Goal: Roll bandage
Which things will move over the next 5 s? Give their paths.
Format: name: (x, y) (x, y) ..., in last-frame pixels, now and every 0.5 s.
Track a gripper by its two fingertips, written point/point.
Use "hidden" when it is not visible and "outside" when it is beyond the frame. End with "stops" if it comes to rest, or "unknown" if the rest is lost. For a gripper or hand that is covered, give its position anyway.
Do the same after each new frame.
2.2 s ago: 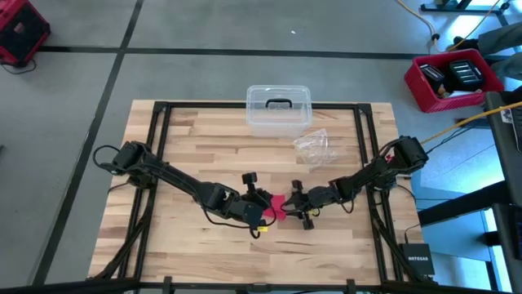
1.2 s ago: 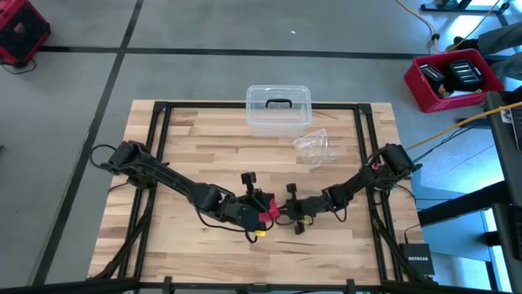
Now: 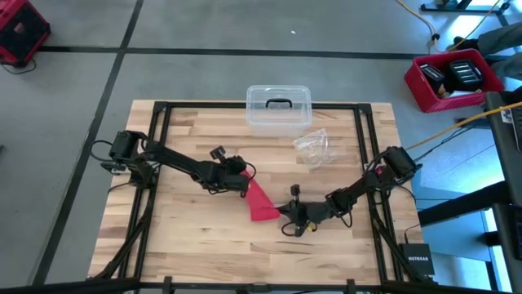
pink bandage: (259, 200) (260, 199) (264, 201) (269, 205) (273, 211) (275, 222) (276, 222) (276, 219) (276, 214) (276, 212) (274, 218)
robot's left gripper: (237, 160)/(237, 160) (229, 167)/(229, 167) (241, 175)/(243, 180) (250, 187)/(250, 196) (250, 204)/(251, 214) (258, 213)/(257, 223) (260, 213)/(260, 223) (260, 211)/(261, 221) (262, 205)/(264, 214) (262, 208)/(265, 216) (263, 204)/(264, 214)
robot's right gripper: (276, 211)/(276, 211) (279, 207)/(279, 207) (282, 202)/(282, 202) (284, 200)/(284, 200) (285, 207)/(285, 206) (286, 217)/(286, 217) (286, 217)/(286, 216) (286, 212)/(285, 212) (286, 206)/(286, 206) (286, 204)/(286, 204) (285, 215)/(285, 214)

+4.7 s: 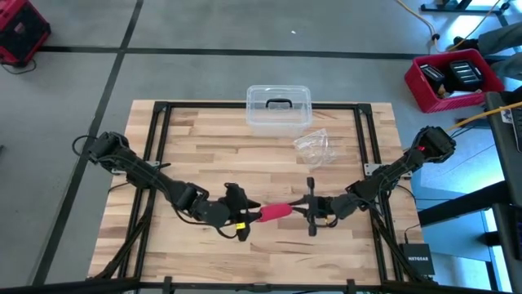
pink bandage: (275, 212) (274, 222) (274, 222) (281, 220) (289, 206) (292, 194) (291, 188) (291, 184) (296, 187) (302, 186) (294, 186)
robot's left gripper: (262, 203)/(265, 211) (263, 205)/(264, 216) (263, 218)/(262, 222) (265, 216)/(265, 216) (276, 200)/(276, 201) (278, 192)/(278, 192) (276, 180)/(276, 180) (259, 151)/(260, 151) (253, 145)/(253, 145) (248, 149)/(248, 149) (245, 145)/(245, 145)
robot's right gripper: (285, 207)/(285, 206) (285, 221)/(284, 221) (283, 219)/(283, 218) (302, 212)/(299, 203) (308, 205)/(305, 193) (299, 198)/(298, 186) (297, 205)/(297, 205) (312, 230)/(312, 230) (323, 248)/(323, 248) (348, 227)/(348, 227) (325, 248)/(325, 248)

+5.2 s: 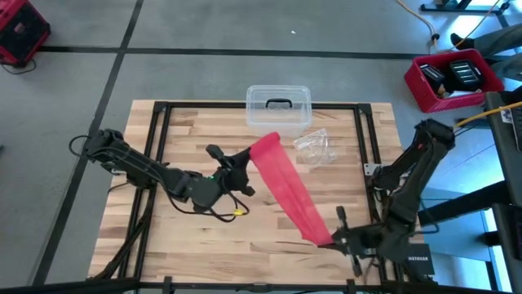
pink bandage: (288, 188) (287, 182) (286, 177) (288, 180) (292, 184) (289, 194) (288, 194) (288, 196) (289, 196) (292, 198) (297, 201)
robot's left gripper: (251, 147)/(251, 148) (265, 159)/(265, 159) (266, 159)/(266, 160) (267, 162)/(267, 163) (275, 174)/(275, 174) (275, 182)/(275, 183) stops
robot's right gripper: (318, 246)/(318, 246) (302, 219)/(302, 219) (296, 219)/(297, 213) (304, 222)/(304, 205) (307, 229)/(306, 213) (306, 218)/(306, 201) (319, 212)/(323, 194) (302, 215)/(303, 196) (298, 209)/(298, 198) (305, 209)/(305, 208) (316, 220)/(316, 220)

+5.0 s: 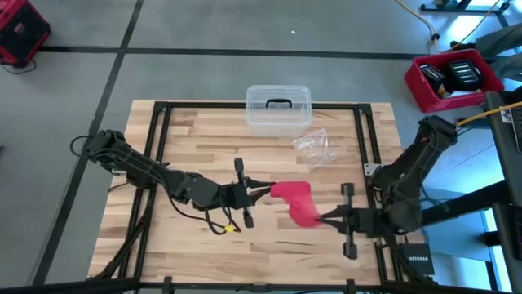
robot's left gripper: (276, 183)/(276, 184) (277, 180)/(277, 181) (277, 182)/(278, 183) (277, 182)/(277, 183) (277, 182)/(277, 183) (277, 182)/(277, 183) (277, 182)/(277, 183) (274, 207)/(274, 208) (272, 226)/(272, 227) (275, 208)/(275, 209) (277, 191)/(277, 192)
robot's right gripper: (316, 220)/(316, 220) (297, 220)/(297, 219) (301, 214)/(303, 199) (308, 220)/(307, 203) (305, 212)/(306, 197) (299, 218)/(297, 202) (292, 205)/(292, 202) (294, 181)/(294, 180) (302, 166)/(302, 165) (303, 168)/(303, 168) (312, 200)/(312, 199)

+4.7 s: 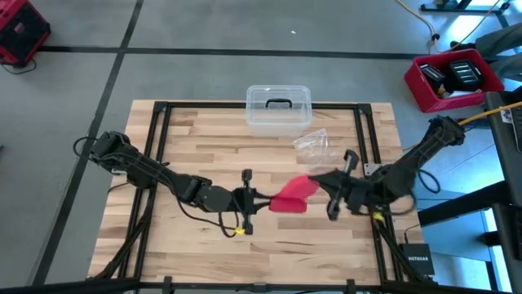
pink bandage: (294, 196) (294, 197) (293, 200) (292, 202) (291, 205) (291, 206) (290, 207) (290, 209) (290, 209) (290, 212) (290, 217)
robot's left gripper: (276, 201)/(276, 202) (278, 185)/(278, 185) (280, 184)/(280, 185) (279, 195)/(279, 196) (278, 197)/(279, 197) (278, 197)/(279, 198) (278, 199)/(278, 200) (278, 200)/(278, 201) (278, 200)/(278, 200) (277, 194)/(277, 195) (279, 201)/(279, 202)
robot's right gripper: (308, 178)/(308, 178) (304, 212)/(304, 211) (297, 229)/(296, 229) (291, 219)/(291, 219) (290, 223)/(290, 217) (292, 231)/(291, 222) (311, 226)/(313, 215) (296, 221)/(297, 210) (294, 225)/(293, 215) (302, 234)/(301, 233) (295, 224)/(295, 223)

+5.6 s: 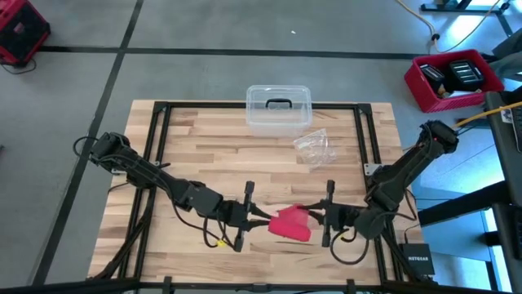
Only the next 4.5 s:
robot's left gripper: (275, 224)/(275, 225) (276, 221)/(276, 222) (277, 217)/(277, 218) (278, 214)/(278, 215) (278, 214)/(277, 215) (278, 213)/(277, 214) (278, 209)/(278, 210) (279, 210)/(279, 211) (284, 213)/(284, 214) (285, 213)/(285, 214)
robot's right gripper: (297, 207)/(297, 207) (301, 201)/(301, 201) (301, 208)/(301, 207) (296, 221)/(296, 220) (296, 226)/(296, 226) (297, 229)/(297, 228) (297, 241)/(296, 237) (297, 243)/(295, 236) (293, 247)/(288, 240) (290, 241)/(286, 233)

